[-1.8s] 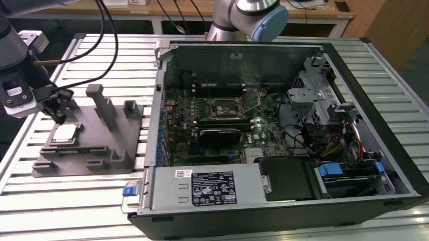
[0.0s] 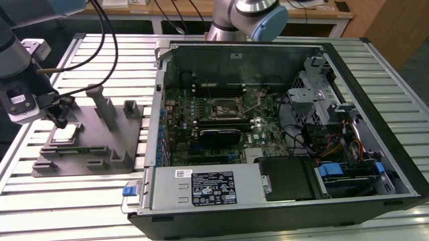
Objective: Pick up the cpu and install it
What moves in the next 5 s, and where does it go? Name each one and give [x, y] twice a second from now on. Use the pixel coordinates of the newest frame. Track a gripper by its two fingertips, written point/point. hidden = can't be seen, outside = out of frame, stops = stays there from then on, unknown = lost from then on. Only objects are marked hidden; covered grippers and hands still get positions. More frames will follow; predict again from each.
gripper: [70, 131]/[70, 131] [71, 132]/[70, 132] [71, 133]/[70, 133] [71, 134]/[71, 134] [71, 135]/[71, 135] [72, 136]/[71, 136] [71, 136]/[71, 136] [72, 136]/[71, 136] [75, 136]/[67, 136] [80, 136]/[62, 136] [82, 135]/[58, 135]

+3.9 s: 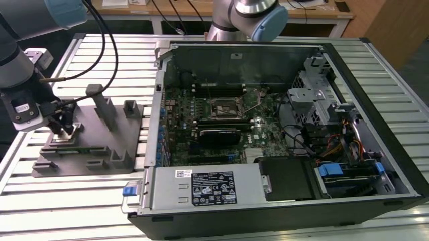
gripper: [75, 136]/[68, 136] [79, 136]/[62, 136] [82, 136]/[60, 136] [83, 135]/[58, 135] [83, 136]/[59, 137] stops

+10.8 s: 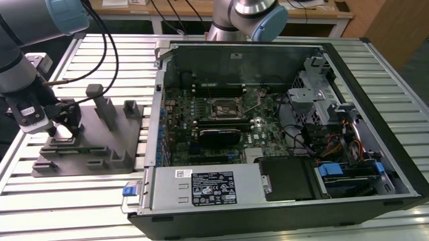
silver square CPU: [64, 132] [63, 131] [62, 129] [60, 128] [59, 127] [57, 125] [56, 123] [54, 122] [52, 120] [51, 118] [49, 117]
gripper: [81, 138]/[63, 139] [80, 137]/[62, 138] [79, 135]/[61, 136] [78, 134]/[59, 135] [77, 133]/[58, 133] [76, 131]/[57, 132] [74, 130]/[55, 130] [73, 128]/[54, 129] [72, 127]/[53, 128] [71, 126]/[52, 126] [70, 124]/[50, 125]

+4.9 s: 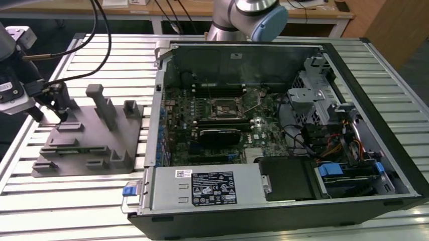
silver square CPU: [50, 117] [48, 115] [47, 113] [45, 112] [43, 110] [42, 108] [39, 105] [37, 103] [35, 100] [33, 97] [30, 95]
gripper: [70, 124]/[50, 125] [69, 123]/[49, 124] [68, 121]/[47, 122] [66, 119]/[46, 120] [64, 117]/[44, 118] [63, 115]/[42, 116] [61, 113]/[40, 114] [59, 111]/[38, 112] [58, 109]/[36, 110] [56, 107]/[34, 107] [54, 104]/[32, 105]

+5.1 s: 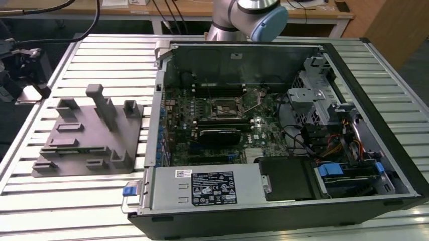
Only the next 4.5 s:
silver square CPU: [30, 94] [27, 92] [25, 89] [22, 87] [20, 84] [17, 81] [14, 77] [11, 73] [7, 69] [4, 64]
gripper: [54, 104]/[31, 105] [52, 101]/[29, 102] [50, 99]/[27, 100] [48, 97]/[25, 98] [46, 94]/[22, 95] [43, 91]/[19, 92] [41, 88]/[16, 88] [38, 84]/[13, 85] [35, 81]/[10, 81] [32, 77]/[6, 78]

